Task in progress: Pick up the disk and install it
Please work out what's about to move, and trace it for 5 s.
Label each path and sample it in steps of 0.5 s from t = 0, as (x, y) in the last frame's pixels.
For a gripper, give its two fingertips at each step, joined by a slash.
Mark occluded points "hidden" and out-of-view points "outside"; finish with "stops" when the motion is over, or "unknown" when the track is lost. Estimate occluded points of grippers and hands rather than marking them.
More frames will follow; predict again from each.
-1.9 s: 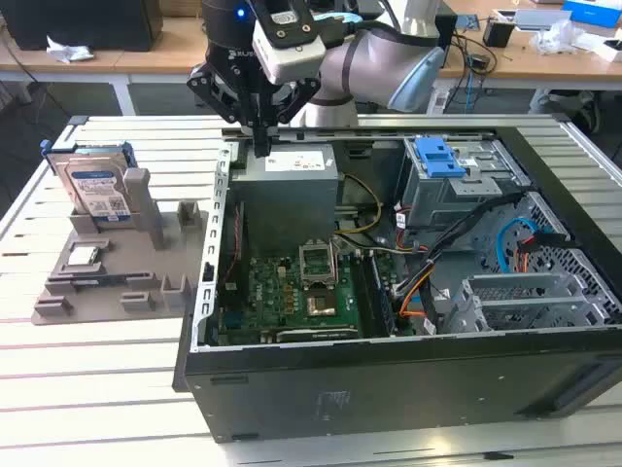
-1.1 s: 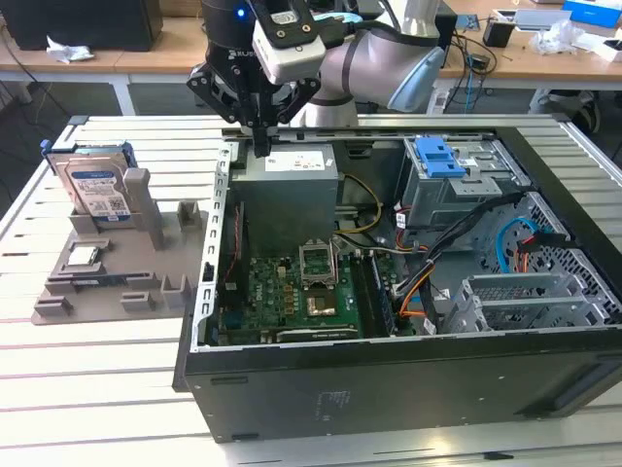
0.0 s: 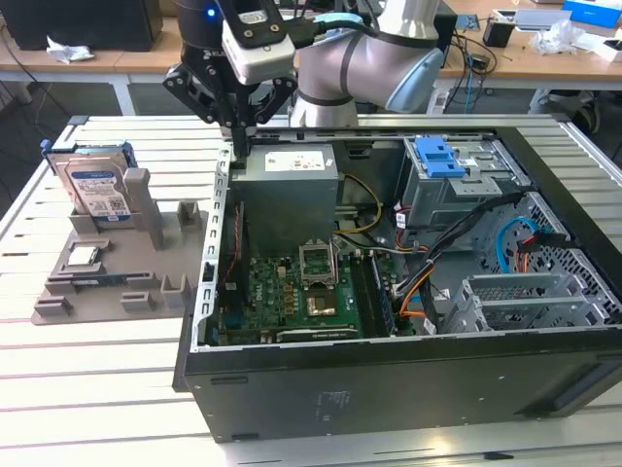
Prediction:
gripper: (242, 153)/(242, 153) (226, 154)/(226, 154) (214, 154)/(213, 154) (201, 154)/(201, 154) (191, 154)/(191, 154) (178, 154)/(178, 154) (169, 154)/(168, 154) (163, 154)/(162, 154) (158, 154)/(158, 154) (153, 155)/(153, 155) (151, 155)/(150, 155)

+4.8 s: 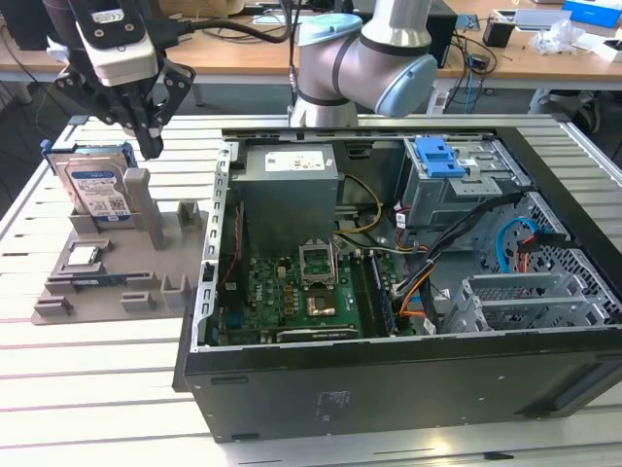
gripper: (152, 155)/(151, 155) (149, 155)/(148, 155) (146, 155)/(145, 155) (143, 155)/(143, 155) (140, 155)/(139, 155) (131, 155)/(130, 155) (124, 155)/(124, 155) (119, 155)/(119, 155) (113, 156)/(112, 156) (106, 156)/(106, 156) (99, 156)/(98, 156)

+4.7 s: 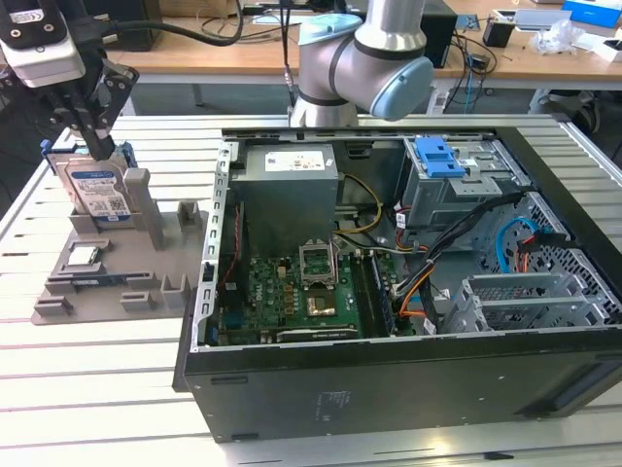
gripper: (103, 156)/(103, 156) (95, 156)/(94, 156) (86, 155)/(85, 155) (77, 152)/(76, 152) (69, 151)/(68, 151) (56, 150)/(55, 150) (46, 150)/(45, 150) (35, 150)/(35, 150) (26, 150)/(25, 150) (18, 149)/(17, 149) (20, 145)/(20, 145)

